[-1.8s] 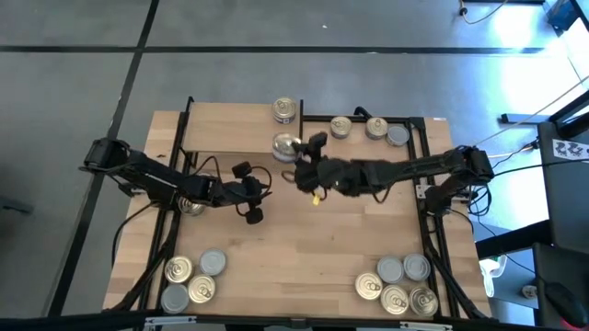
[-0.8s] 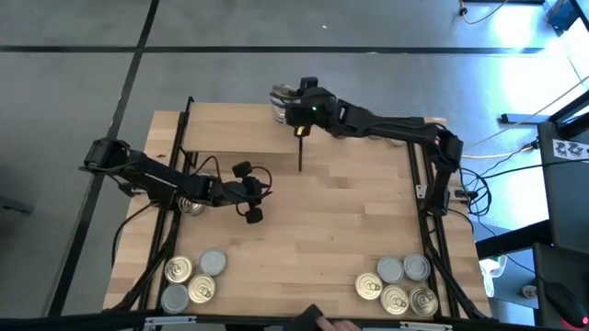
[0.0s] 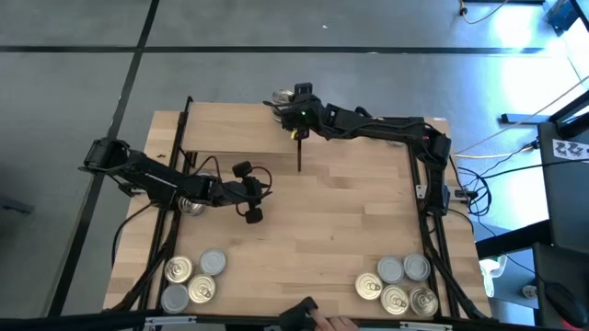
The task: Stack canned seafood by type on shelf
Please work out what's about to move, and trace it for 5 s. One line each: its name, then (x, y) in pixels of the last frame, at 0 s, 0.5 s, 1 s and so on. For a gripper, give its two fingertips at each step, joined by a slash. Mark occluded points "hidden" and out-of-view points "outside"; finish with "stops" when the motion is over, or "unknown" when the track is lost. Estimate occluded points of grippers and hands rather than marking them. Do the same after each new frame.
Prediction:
robot's left gripper: (270, 187)/(272, 192) (270, 187)/(271, 192) (269, 187)/(270, 192) (269, 187)/(270, 192) (269, 187)/(270, 192) (269, 187)/(270, 192) (269, 188)/(271, 195) (249, 181)/(254, 192) (214, 179)/(220, 185) (205, 181)/(208, 185) (214, 187)/(216, 189)
robot's right gripper: (289, 111)/(289, 98) (287, 116)/(287, 98) (285, 119)/(285, 101) (280, 117)/(282, 99) (277, 116)/(280, 98) (280, 126)/(282, 108) (315, 183)/(315, 164) (316, 207)/(316, 189) stops

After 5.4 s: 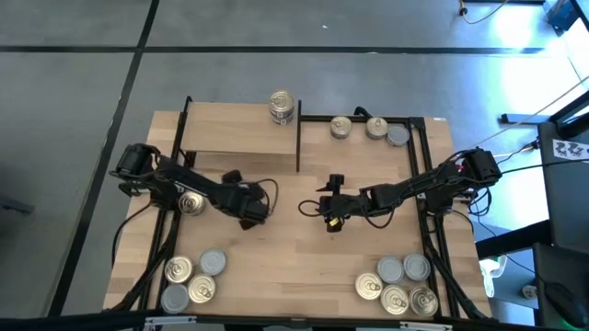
robot's left gripper: (246, 199)/(247, 199) (280, 211)/(280, 211) (285, 209)/(285, 209) (282, 209)/(282, 209) (281, 206)/(281, 206) (276, 205)/(276, 205) (276, 204)/(276, 204) (276, 204)/(276, 204) (276, 203)/(276, 203) (277, 202)/(277, 202) (278, 198)/(280, 208)
robot's right gripper: (315, 209)/(316, 192) (315, 209)/(316, 192) (315, 209)/(316, 192) (307, 213)/(308, 195) (306, 213)/(306, 195) (303, 220)/(299, 205) (299, 215)/(292, 204) (298, 211)/(289, 202) (293, 208)/(286, 200) (291, 206)/(288, 201) (301, 210)/(299, 204)

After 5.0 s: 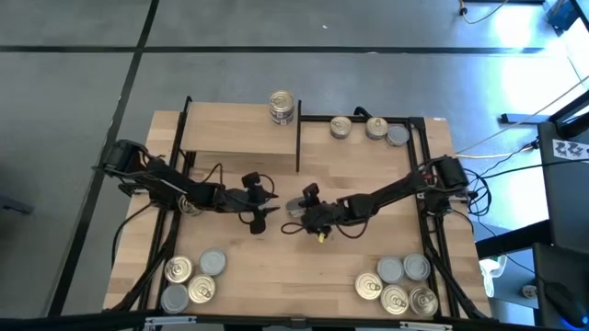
grey-topped can: (297, 209) (298, 210) (298, 210) (293, 210) (290, 208) (290, 206) (291, 205) (286, 206) (285, 205) (274, 192) (266, 183)
robot's left gripper: (278, 198)/(280, 208) (283, 197)/(283, 215) (290, 201)/(289, 218) (290, 202)/(289, 219) (291, 204)/(291, 215) (291, 205)/(291, 214) (289, 201)/(288, 220) (288, 198)/(288, 214) (288, 201)/(288, 209) (274, 187)/(275, 195) (265, 178)/(267, 186)
robot's right gripper: (301, 210)/(299, 204) (302, 210)/(301, 202) (299, 214)/(298, 206) (293, 211)/(293, 203) (291, 212)/(291, 203) (291, 211)/(291, 203) (292, 207)/(293, 199) (287, 210)/(287, 201) (288, 212)/(287, 200) (309, 212)/(308, 193) (319, 213)/(318, 194)

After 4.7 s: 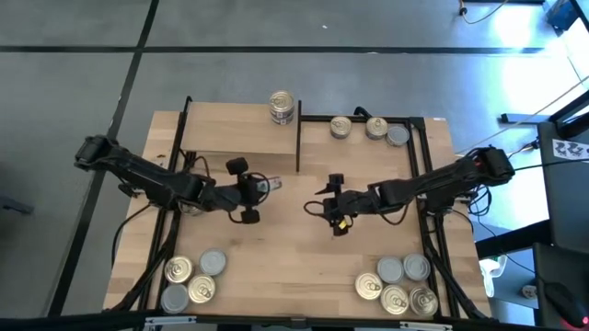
grey-topped can: (269, 185) (259, 171) (242, 141) (230, 122) hidden hidden hidden hidden hidden hidden hidden
robot's left gripper: (268, 181)/(270, 189) (260, 170)/(262, 178) (237, 136)/(242, 142) (223, 120)/(229, 125) (218, 116)/(223, 121) (204, 108)/(211, 112) (203, 108)/(210, 113) (204, 111)/(212, 116) (201, 109)/(213, 117) (202, 109)/(214, 117) (209, 111)/(220, 120)

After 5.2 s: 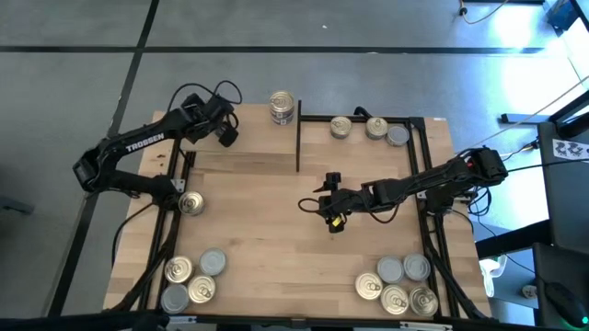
grey-topped can: (213, 262) (213, 262) (213, 262) (213, 262) (213, 262) hidden hidden hidden hidden (255, 233) hidden
robot's left gripper: (211, 112)/(222, 122) (205, 106)/(217, 114) (216, 105)/(228, 115) (245, 173)/(249, 186) (227, 219)/(231, 233) (211, 247)/(215, 262) (226, 242)/(225, 257) (257, 223)/(257, 238) (275, 208)/(275, 222) (272, 208)/(272, 223) (255, 233)/(254, 241)
robot's right gripper: (314, 211)/(313, 193) (314, 211)/(313, 193) (314, 211)/(313, 193) (313, 212)/(311, 193) (311, 214)/(310, 195) (311, 211)/(312, 193) (310, 206)/(311, 188) (311, 206)/(312, 188) (312, 208)/(313, 190) (310, 208)/(311, 189) (299, 219)/(298, 200)

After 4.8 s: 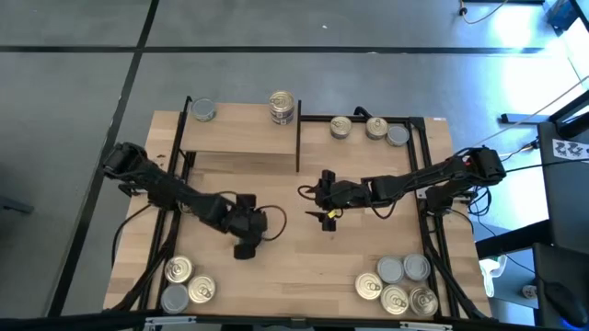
grey-topped can: hidden (255, 233) (255, 230) (254, 222) (253, 216) (252, 214) (253, 214) (253, 214) (253, 212) (253, 211) (260, 208)
robot's left gripper: (258, 223)/(259, 236) (252, 232)/(252, 235) (250, 228)/(250, 229) (248, 220)/(248, 220) (245, 214)/(245, 214) (245, 212)/(245, 213) (245, 212)/(245, 212) (245, 211)/(245, 211) (245, 209)/(245, 209) (247, 209)/(248, 213) (253, 208)/(254, 220)
robot's right gripper: (305, 213)/(305, 194) (292, 225)/(290, 206) (285, 232)/(280, 214) (275, 232)/(267, 218) (269, 226)/(260, 215) (269, 220)/(259, 209) (265, 220)/(254, 211) (261, 216)/(253, 209) (258, 216)/(252, 209) (258, 219)/(253, 212) (267, 214)/(264, 207)

